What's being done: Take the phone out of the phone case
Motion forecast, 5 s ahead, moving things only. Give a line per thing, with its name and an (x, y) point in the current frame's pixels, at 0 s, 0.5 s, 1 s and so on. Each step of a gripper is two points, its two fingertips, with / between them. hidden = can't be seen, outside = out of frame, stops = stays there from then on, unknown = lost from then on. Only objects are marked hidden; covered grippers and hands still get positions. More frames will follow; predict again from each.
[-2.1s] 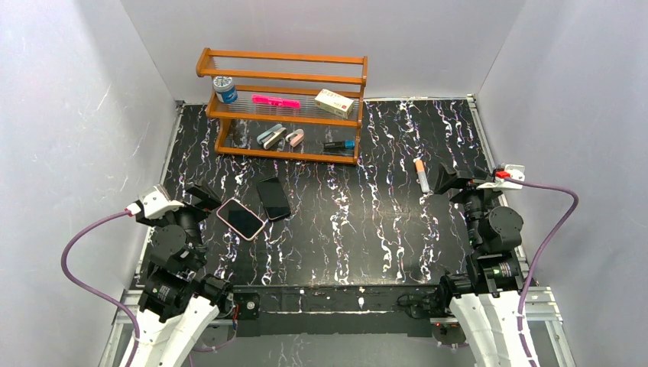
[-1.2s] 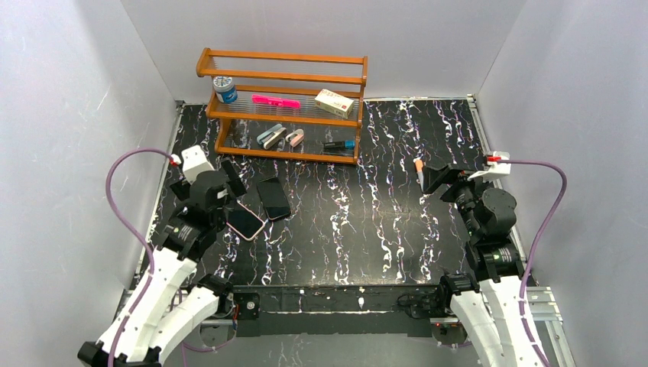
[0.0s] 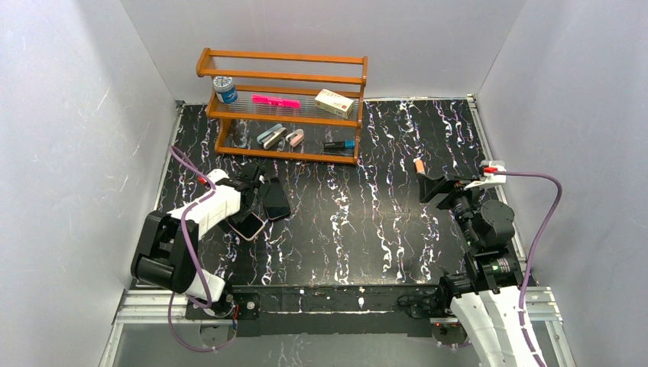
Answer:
black smartphone: (241, 219) (241, 219) (241, 219) (242, 221) (248, 225) (262, 214) (275, 204) (282, 202) (291, 200) (314, 185) (319, 184)
pink phone case: (241, 219) (241, 219) (241, 219) (242, 221) (248, 225) (262, 214) (275, 204) (282, 202) (291, 200) (314, 185) (319, 184)
robot's left gripper: (227, 226)/(245, 206) (228, 228)/(244, 206) (230, 229)/(245, 207) (231, 226)/(244, 210) (237, 225)/(252, 209) (257, 212)/(270, 197) (269, 204)/(279, 188) (278, 203)/(287, 188) (279, 202)/(291, 187) (285, 187)/(300, 177) (304, 179)/(312, 176)
robot's right gripper: (419, 173)/(446, 175) (415, 175)/(443, 175) (411, 176)/(438, 176) (404, 181)/(430, 180) (373, 193)/(393, 190) (320, 217)/(337, 212) (296, 216)/(311, 213) (287, 217)/(297, 213) (297, 213)/(299, 213) (333, 197)/(333, 196) (335, 199)/(334, 199)

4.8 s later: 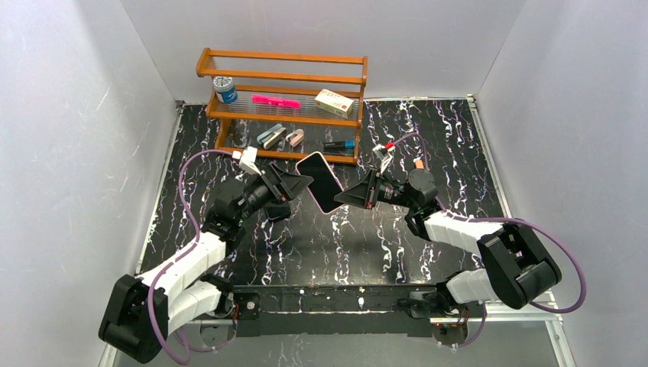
black smartphone: (320, 182) (319, 186) (316, 183) (311, 176) (307, 172) (306, 172) (306, 172) (306, 171) (307, 171) (312, 177) (315, 181)
pink phone case: (320, 182) (319, 186) (316, 183) (311, 176) (307, 172) (306, 172) (306, 172) (306, 171) (307, 171) (312, 177) (315, 181)
robot's left gripper: (300, 182)/(310, 177) (315, 182)/(319, 181) (318, 178)/(318, 178) (308, 166)/(308, 166) (304, 168)/(304, 168) (302, 167)/(302, 166) (305, 168)/(305, 167) (307, 166)/(307, 165) (308, 165)/(309, 164) (316, 174)/(317, 174) (319, 177)/(319, 178)
robot's right gripper: (335, 196)/(335, 196) (334, 201)/(334, 200) (334, 197)/(333, 195) (330, 204)/(330, 199) (320, 206)/(320, 202) (318, 198)/(318, 197) (318, 201)/(319, 199) (319, 200)/(319, 200) (327, 218)/(329, 203) (327, 217)/(327, 198) (325, 217)/(322, 201)

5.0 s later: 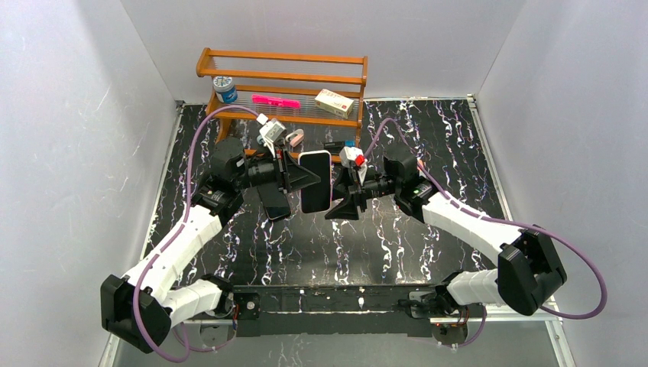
black smartphone: (315, 181) (315, 183) (316, 185) (315, 187) (314, 189) (311, 188) (299, 176) (293, 171) (289, 170) (288, 168) (287, 165)
pink phone case: (315, 181) (315, 183) (316, 185) (315, 187) (314, 189) (311, 188) (299, 176) (293, 171) (289, 170) (288, 168) (287, 165)
robot's left gripper: (319, 177)/(319, 177) (319, 179)/(319, 179) (319, 181)/(319, 181) (318, 183)/(319, 184) (317, 188)/(317, 189) (314, 185)/(315, 186) (302, 175)/(303, 175) (291, 166)/(292, 165) (287, 164)/(287, 164) stops
robot's right gripper: (325, 216)/(322, 201) (325, 217)/(323, 206) (324, 213)/(324, 212) (323, 214)/(323, 212) (322, 212)/(322, 210) (323, 202)/(323, 201) (329, 203)/(334, 185) (324, 200)/(330, 189) (318, 194)/(322, 188) (316, 187)/(318, 182) (314, 184)/(316, 180)

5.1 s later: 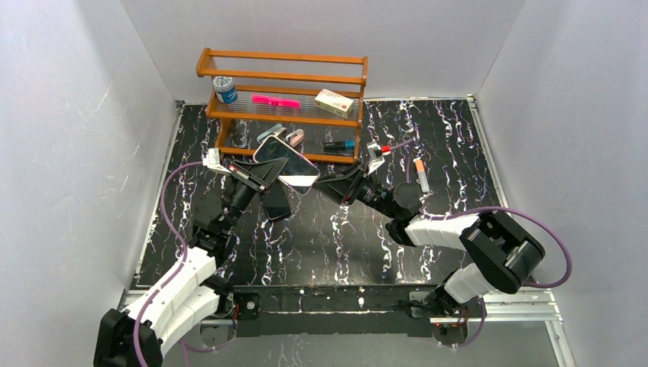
black smartphone: (287, 164) (289, 164) (293, 167) (296, 173) (308, 182) (313, 187) (317, 189) (322, 192) (326, 195) (331, 197) (333, 199)
pink phone case: (287, 164) (289, 164) (293, 167) (296, 173) (308, 182) (313, 187) (317, 189) (322, 192) (326, 195) (331, 197) (333, 199)
robot's left gripper: (286, 159)/(286, 158) (287, 158)/(286, 158) (292, 161)/(291, 161) (294, 167)/(294, 166) (291, 180)/(298, 173) (282, 177)/(304, 172) (304, 190)/(331, 197) (318, 196)/(337, 205) (323, 196)/(337, 203) (324, 197)/(331, 202) (327, 200)/(329, 200)
robot's right gripper: (314, 183)/(315, 179) (312, 180)/(314, 177) (311, 179)/(312, 176) (314, 181)/(314, 180) (322, 189)/(323, 189) (328, 192)/(330, 193) (332, 193)/(333, 195) stops

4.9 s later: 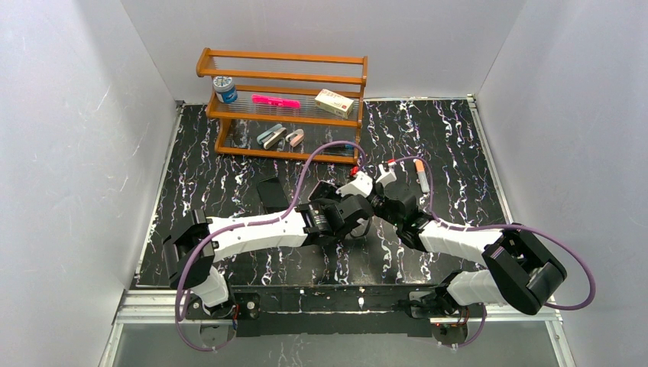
black smartphone: (333, 199) (332, 203) (333, 210) (334, 216) (334, 221) (334, 222) (335, 223) (337, 222) (339, 221) (333, 213) (336, 200)
pink phone case: (333, 199) (333, 201) (346, 198) (359, 195) (367, 195) stops
robot's left gripper: (327, 199)/(329, 200) (338, 202)/(339, 203) (345, 201)/(346, 202) (334, 205)/(335, 206) (335, 207)/(336, 208) (336, 207)/(337, 208) (336, 210)/(337, 211) (341, 210)/(341, 211) (343, 214)/(344, 215) (338, 218)/(339, 220) (329, 207)/(343, 223)
robot's right gripper: (333, 196)/(335, 197) (333, 198)/(335, 200) (344, 195)/(346, 197) (379, 190)/(381, 192) (375, 197)/(379, 202) (372, 205)/(390, 219) (365, 192)/(382, 202) (351, 196)/(361, 207) (344, 204)/(349, 212) (341, 210)/(341, 211) (344, 203)/(344, 203)

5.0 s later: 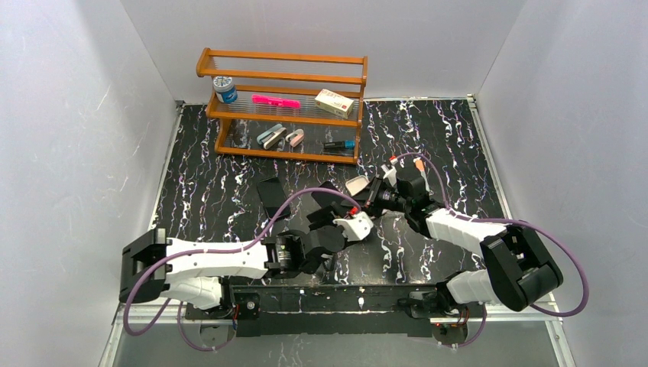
black smartphone: (333, 202) (385, 174) (398, 186) stops
phone in black case: (273, 199) (273, 199) hidden hidden hidden (273, 199) (273, 199) (273, 199) (273, 199) (280, 201) (288, 205)
robot's left gripper: (330, 208)/(343, 224) (303, 190)/(332, 205) (273, 187)/(304, 188) (263, 189)/(293, 185) (258, 190)/(288, 185) (249, 194)/(276, 184) (255, 201)/(280, 189) (259, 201)/(283, 190) (264, 197)/(280, 189) (270, 205)/(286, 195) (281, 205)/(294, 193)
robot's right gripper: (343, 203)/(344, 204) (392, 179)/(392, 179) (409, 190)/(409, 191) (405, 192)/(408, 196) (405, 181)/(418, 192) (411, 171)/(431, 180) (421, 161)/(439, 175) (414, 162)/(433, 172) (384, 175)/(403, 177) (335, 200)/(351, 197) (308, 211)/(323, 209)

